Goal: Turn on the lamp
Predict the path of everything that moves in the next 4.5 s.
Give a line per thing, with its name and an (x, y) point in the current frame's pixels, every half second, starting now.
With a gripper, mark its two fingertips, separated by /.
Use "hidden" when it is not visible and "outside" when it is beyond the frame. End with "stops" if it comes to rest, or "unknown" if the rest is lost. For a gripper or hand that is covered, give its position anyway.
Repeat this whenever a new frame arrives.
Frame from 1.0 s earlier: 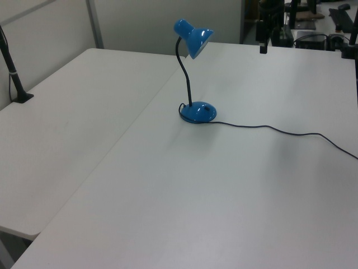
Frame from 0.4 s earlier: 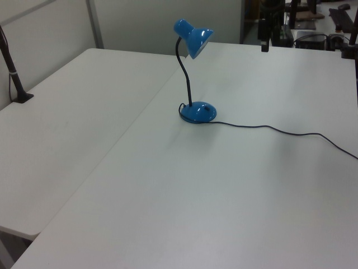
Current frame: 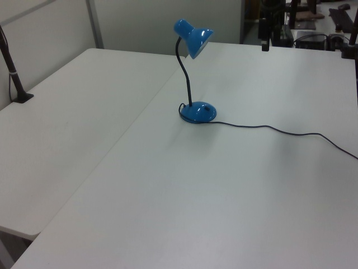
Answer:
gripper: (277, 41)/(266, 50) (275, 43)/(268, 51) (260, 55)/(260, 56) (233, 79)/(233, 79) (216, 93)/(216, 93) (207, 102)/(207, 103) (205, 107)/(205, 107) (203, 107)/(203, 107) (218, 103)/(218, 103) (260, 75)/(257, 79)

